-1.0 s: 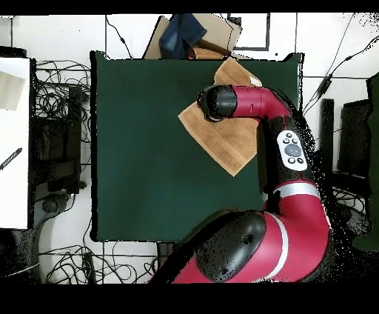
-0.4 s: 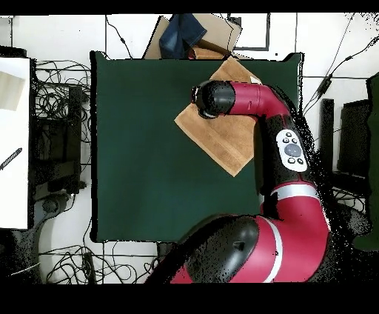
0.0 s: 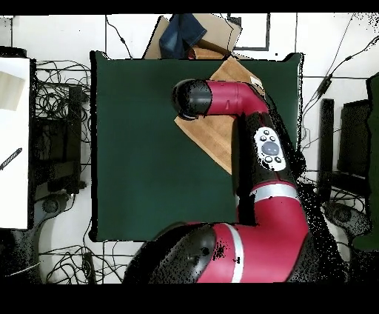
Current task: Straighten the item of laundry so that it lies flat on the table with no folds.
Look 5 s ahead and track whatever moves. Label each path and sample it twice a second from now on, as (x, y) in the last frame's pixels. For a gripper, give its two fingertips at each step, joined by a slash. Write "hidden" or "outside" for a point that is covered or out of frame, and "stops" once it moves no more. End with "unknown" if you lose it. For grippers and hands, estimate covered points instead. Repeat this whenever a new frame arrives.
gripper: (184, 94)/(195, 94) (181, 88)/(193, 88) (215, 84)/(226, 86) (240, 79)/(251, 81) (238, 78)/(250, 80) (238, 78)/(250, 79) (237, 85)/(248, 87) (226, 100)/(237, 102) (210, 111)/(221, 112) (186, 111)/(198, 111) (187, 109)/(197, 109)

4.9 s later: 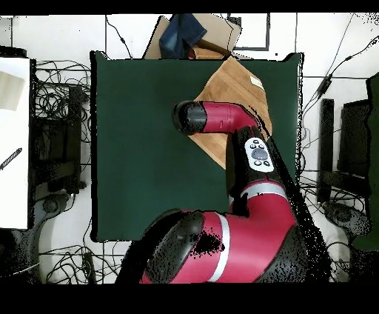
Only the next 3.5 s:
gripper: (185, 109)/(196, 109) (189, 108)/(200, 109) (189, 107)/(200, 108) (200, 105)/(200, 105) (200, 102)/(202, 102) (196, 99)/(206, 101) (196, 99)/(207, 100) (198, 89)/(209, 90)

